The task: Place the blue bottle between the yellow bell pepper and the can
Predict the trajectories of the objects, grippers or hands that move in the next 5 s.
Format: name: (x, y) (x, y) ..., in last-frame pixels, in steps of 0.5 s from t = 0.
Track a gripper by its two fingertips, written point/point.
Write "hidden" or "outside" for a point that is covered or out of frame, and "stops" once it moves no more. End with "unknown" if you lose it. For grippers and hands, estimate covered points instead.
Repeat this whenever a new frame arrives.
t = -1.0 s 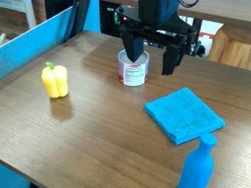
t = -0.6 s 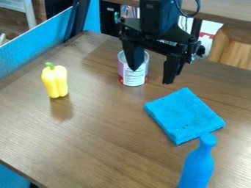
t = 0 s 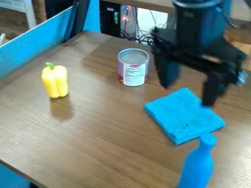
blue bottle: (197, 170) (197, 170) (197, 170) (196, 169) (193, 167) (180, 146) (158, 73) (131, 35) (102, 20) (91, 30) (92, 43)
black robot gripper: (166, 88)/(207, 106) (187, 123)/(229, 154) (189, 133)/(229, 164) (191, 141)/(226, 169) (191, 144)/(208, 156) (178, 123)/(193, 133) (149, 49)/(164, 52) (120, 13)/(134, 14) (93, 2)/(104, 3) (84, 14)/(96, 16) (83, 27)/(100, 29)

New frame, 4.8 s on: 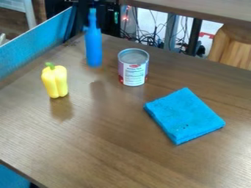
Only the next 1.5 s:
blue bottle: (93, 41) (90, 46) (87, 51) (84, 56)
black robot gripper: (84, 26)/(100, 28) (82, 30)/(101, 32) (79, 34)/(102, 36) (76, 37)/(103, 39)

